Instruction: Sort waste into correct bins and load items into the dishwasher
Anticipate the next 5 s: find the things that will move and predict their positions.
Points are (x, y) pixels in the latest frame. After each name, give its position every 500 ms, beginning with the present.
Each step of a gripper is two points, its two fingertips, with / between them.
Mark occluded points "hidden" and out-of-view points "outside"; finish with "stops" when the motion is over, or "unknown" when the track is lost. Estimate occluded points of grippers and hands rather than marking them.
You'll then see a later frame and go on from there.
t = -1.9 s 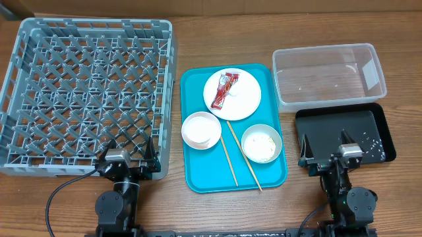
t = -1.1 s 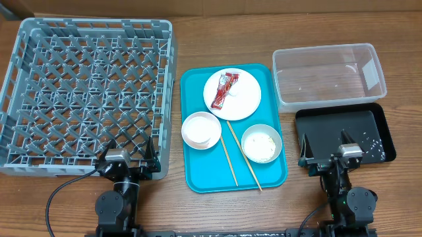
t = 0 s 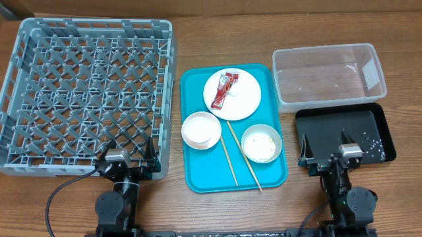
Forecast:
robot's left gripper: (115, 141)/(149, 139) (115, 141)/(149, 139) (115, 141)/(149, 139) (116, 141)/(150, 139) (112, 143)/(147, 139) (113, 139)/(148, 134) (117, 134)/(152, 130) (118, 134)/(153, 131) (105, 141)/(141, 132) (101, 141)/(136, 131) (101, 141)/(136, 131)
robot's right gripper: (306, 135)/(342, 131) (306, 135)/(342, 131) (306, 135)/(342, 131) (306, 134)/(341, 132) (309, 137)/(342, 137) (307, 128)/(341, 130) (294, 108)/(326, 112) (263, 100)/(295, 98) (230, 76)/(254, 72) (220, 88)/(242, 91) (213, 99)/(230, 103)

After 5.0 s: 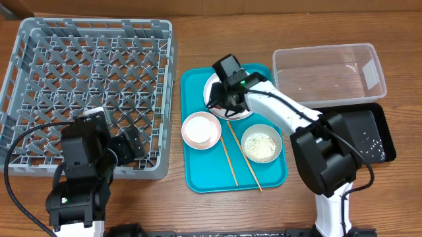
red snack wrapper: (224, 90) (224, 90) (226, 89) hidden (288, 84) hidden (289, 82) stops
crumpled white napkin: hidden hidden hidden (234, 88) (234, 88) (234, 88) hidden hidden hidden hidden (293, 97)
robot's right gripper: (213, 99)/(230, 103) (212, 95)/(227, 99) (223, 101)/(223, 101) (257, 62)/(257, 62) (291, 60)/(309, 68) (236, 58)/(260, 59) (232, 80)/(254, 83) (236, 86)/(244, 88) (244, 92)/(245, 92) (303, 64)/(306, 66) (294, 77)/(313, 82)

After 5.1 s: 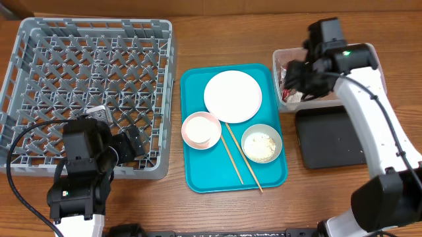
grey bowl: (262, 144) (262, 144) (262, 144) (264, 145) (266, 147) (272, 145) (295, 132) (318, 118) (332, 113) (342, 111) (353, 109)
white rice leftovers: (260, 146) (260, 146) (260, 146) (263, 148) (265, 150) (271, 149) (296, 136) (321, 122) (332, 125) (339, 132) (347, 139)
robot's right gripper: (284, 83)/(303, 87) (242, 127)/(260, 126) (239, 145)/(250, 145) (239, 146)/(246, 146) (245, 148)/(246, 148) (251, 147)/(251, 147) (275, 122)/(275, 122) (311, 104)/(311, 104) (325, 111)/(325, 111) (347, 109)/(347, 109) (360, 104)/(360, 104)

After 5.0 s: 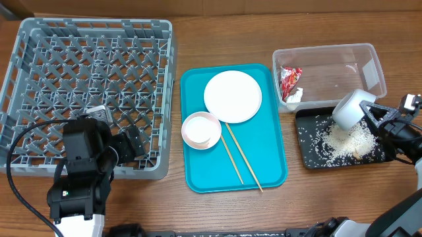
grey bowl: (353, 109) (353, 108) (353, 108) (323, 91) (274, 77) (244, 91) (237, 91) stops
robot's right gripper: (360, 104)/(360, 104) (361, 103)/(361, 103) (361, 103)/(361, 103) (337, 95)/(337, 95) (261, 75)/(261, 75) (227, 98)/(227, 98) (223, 106)/(230, 102) (219, 102)/(230, 96) (213, 112)/(224, 109) (210, 129)/(217, 128) (216, 134)/(216, 134)

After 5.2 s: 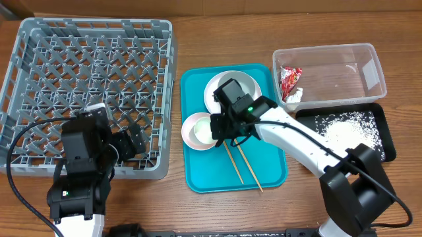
white cup: (206, 130) (227, 97) (226, 91) (220, 92) (218, 90) (218, 86) (203, 79) (151, 89) (104, 119) (101, 129) (104, 130)
robot's left gripper: (103, 137)/(138, 128) (136, 124)/(164, 117) (177, 83)/(186, 89) (200, 86)/(203, 99) (219, 88)/(221, 100) (220, 89)/(221, 96) (218, 82)/(222, 90) (149, 86)/(165, 85) (87, 133)/(107, 123) (92, 135)/(111, 126) (95, 140)/(121, 128)
robot's right gripper: (217, 132)/(217, 132) (245, 95)/(245, 95) (232, 91)/(232, 91) (227, 93)/(227, 93) (225, 92)/(225, 92) (225, 89)/(225, 89) (225, 87)/(226, 86) (249, 92)/(254, 92) (281, 101)/(288, 101) stops

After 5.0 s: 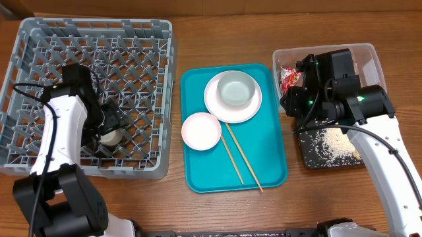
pink bowl: (201, 130) (201, 130) (201, 130) (201, 130) (201, 130) hidden hidden (143, 54) (131, 34) (123, 46) (119, 51)
robot's left gripper: (95, 140)/(121, 128) (90, 132)/(119, 117) (151, 91)/(181, 92) (204, 119)/(228, 129) (214, 142)/(225, 148) (214, 142)/(214, 142) (209, 99)/(209, 99) (157, 50)/(157, 50) (139, 38)/(139, 38) (132, 49)/(132, 49) (118, 63)/(121, 62)
robot's right gripper: (282, 102)/(290, 103) (278, 102)/(294, 103) (281, 101)/(298, 103) (291, 102)/(309, 107) stops

